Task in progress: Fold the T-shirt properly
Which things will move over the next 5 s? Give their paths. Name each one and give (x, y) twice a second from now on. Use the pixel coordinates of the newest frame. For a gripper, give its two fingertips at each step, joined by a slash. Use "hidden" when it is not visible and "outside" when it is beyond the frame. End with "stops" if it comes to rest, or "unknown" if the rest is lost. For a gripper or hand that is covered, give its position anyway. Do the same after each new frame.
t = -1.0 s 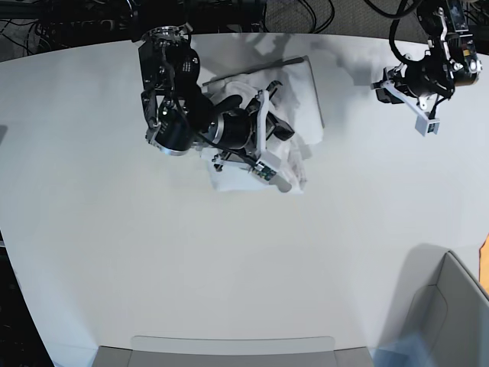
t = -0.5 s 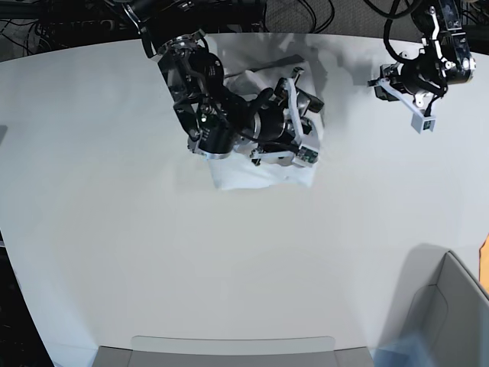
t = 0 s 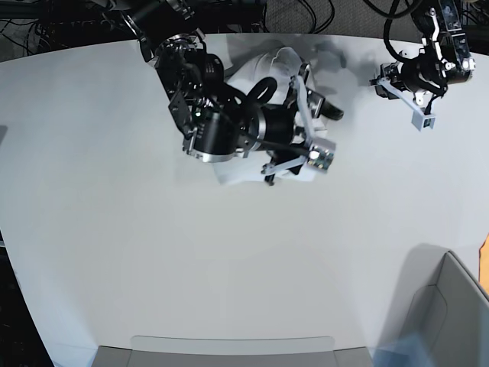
white T-shirt: (269, 122) (265, 117) (264, 117) (262, 119) (277, 128) (286, 134) (291, 142) (293, 155) (290, 166) stops
robot's left gripper: (382, 82)/(371, 82) (376, 88)/(366, 89) (321, 133)/(318, 133) (250, 77)/(250, 77) (284, 93)/(284, 92) (333, 152)/(333, 152) (266, 98)/(266, 98) (314, 115)/(313, 115) (342, 151)/(342, 151) (294, 146)/(293, 146) (291, 152)/(291, 152)
robot's right gripper: (335, 113)/(324, 137) (227, 155)/(226, 156) (225, 140)/(225, 140) (212, 180)/(212, 181) (221, 149)/(221, 149) (214, 142)/(214, 143) (244, 154)/(244, 154) (237, 150)/(236, 150) (188, 149)/(188, 149) (126, 124)/(126, 124) (128, 121)/(128, 121)

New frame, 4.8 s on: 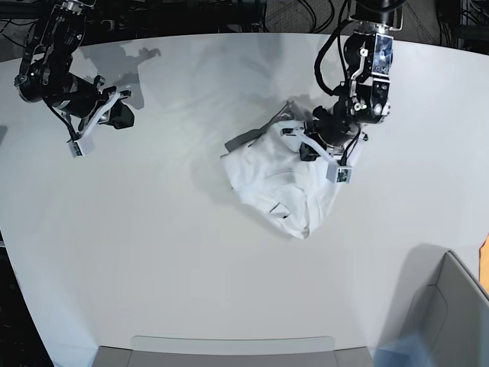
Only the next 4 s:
white T-shirt: (292, 169) (294, 169) (347, 190) (370, 193) (379, 189) stops
robot's left gripper: (290, 147)/(289, 147) (262, 146)/(262, 145) (325, 176)/(325, 176) (361, 205)/(361, 205) (383, 152)/(383, 152) (392, 57)/(391, 57) outside outside outside
robot's right gripper: (129, 122)/(128, 122) (133, 119)/(132, 119) (133, 115)/(132, 115) (125, 141)/(125, 141) (119, 108)/(119, 108) (127, 33)/(126, 33) outside outside outside

